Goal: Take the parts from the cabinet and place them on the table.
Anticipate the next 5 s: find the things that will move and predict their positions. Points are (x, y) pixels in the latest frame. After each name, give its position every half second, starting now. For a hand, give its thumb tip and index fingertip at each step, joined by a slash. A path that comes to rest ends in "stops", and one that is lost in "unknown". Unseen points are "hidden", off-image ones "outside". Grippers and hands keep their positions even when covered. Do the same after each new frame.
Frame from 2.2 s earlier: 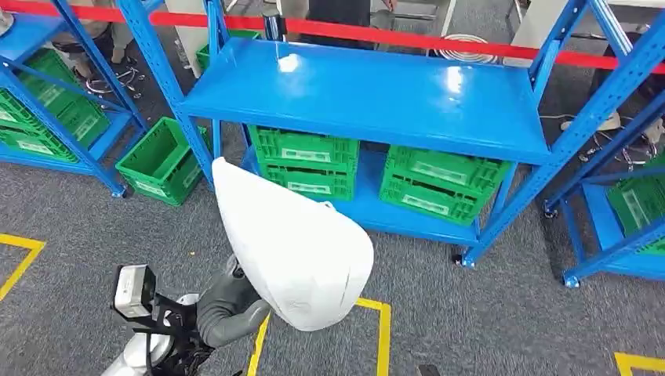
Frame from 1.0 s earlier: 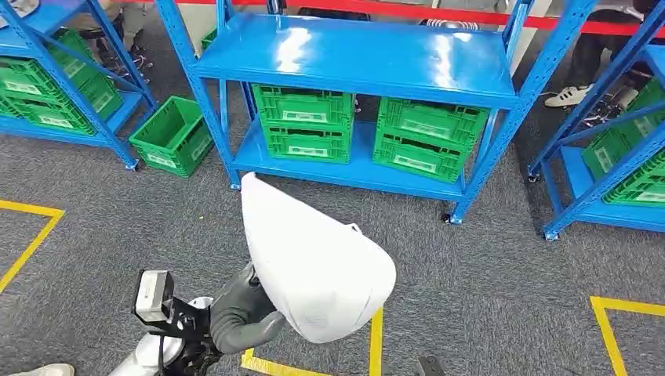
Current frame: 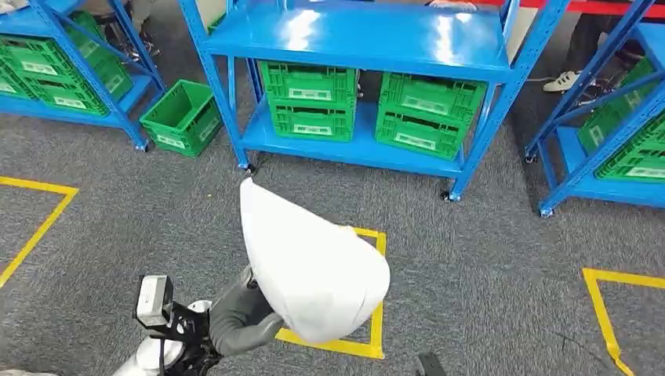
white mirror cover: (313, 262) (308, 262) (304, 261) (302, 260) (300, 258) (304, 259) (312, 259) (316, 257) (321, 255) (327, 256) (331, 258)
left robot hand: (282, 317)/(290, 258) (280, 316)/(287, 257) (278, 316)/(284, 256) (278, 314)/(283, 256) (277, 313)/(282, 255) (279, 314)/(285, 255) (283, 315)/(291, 255) (286, 313)/(295, 253) (289, 311)/(300, 252) (292, 311)/(304, 252) (294, 312)/(307, 253)

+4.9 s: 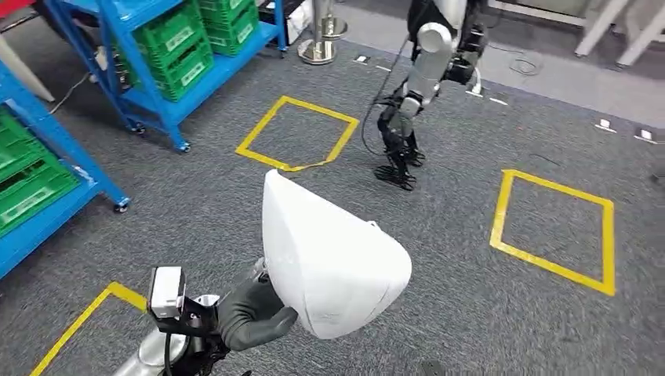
white mirror cover: (331, 258) (328, 260) (327, 261) (325, 263) (321, 267) (318, 270) (316, 270) (313, 268) (308, 267) (308, 271) (304, 273)
left robot hand: (295, 312)/(308, 252) (292, 313)/(304, 254) (291, 314)/(303, 256) (289, 315)/(301, 257) (286, 317)/(296, 260) (284, 319)/(294, 262) (282, 320)/(292, 262) (281, 320)/(289, 261) (279, 319)/(286, 260) (279, 323)/(287, 263) (275, 325)/(283, 266)

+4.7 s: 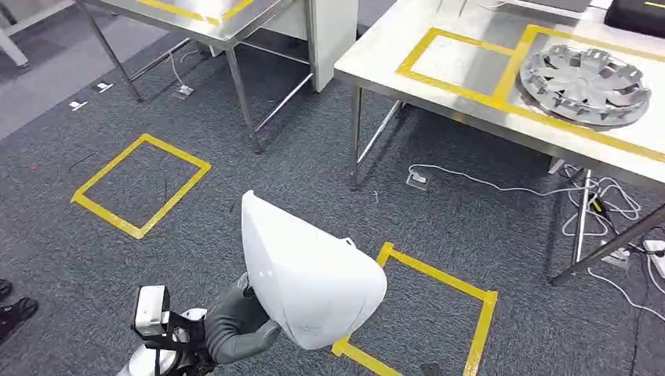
white mirror cover: (309, 272) (301, 274) (295, 274) (296, 268) (296, 262) (297, 257) (298, 260) stops
left robot hand: (279, 324)/(287, 265) (273, 326)/(280, 266) (269, 326)/(276, 266) (270, 321)/(276, 262) (270, 316)/(277, 257) (272, 311)/(278, 253) (273, 313)/(279, 256) stops

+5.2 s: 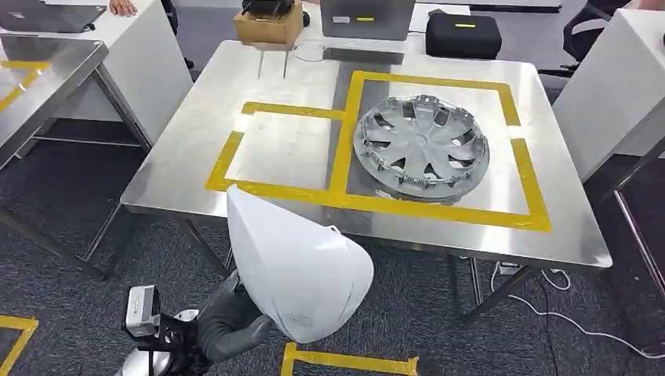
white mirror cover: (296, 264) (299, 266) (306, 266) (326, 257) (320, 222) (334, 219) (345, 214) (340, 196) (323, 188) (318, 187) (309, 189)
left robot hand: (269, 318)/(277, 259) (271, 320)/(281, 261) (276, 318)/(284, 261) (299, 302)/(301, 254) (313, 247)/(308, 223) (327, 240)/(328, 219) (337, 231)/(342, 211) (331, 214)/(336, 193) (317, 208)/(319, 187) (313, 207)/(315, 185) (306, 208)/(306, 185)

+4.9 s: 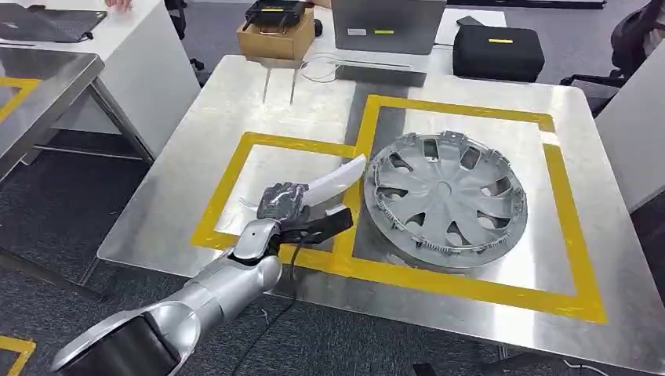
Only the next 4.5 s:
white mirror cover: (310, 189) (306, 190) (302, 191) (299, 193) (298, 195) (302, 183) (310, 162) (317, 140) (318, 117) (324, 102)
left robot hand: (308, 209)/(309, 186) (300, 207)/(298, 182) (293, 204)/(287, 178) (298, 208)/(295, 182) (311, 216)/(316, 190) (288, 237)/(297, 209) (242, 267)/(251, 236) (205, 302)/(212, 268) (199, 345)/(206, 307) outside

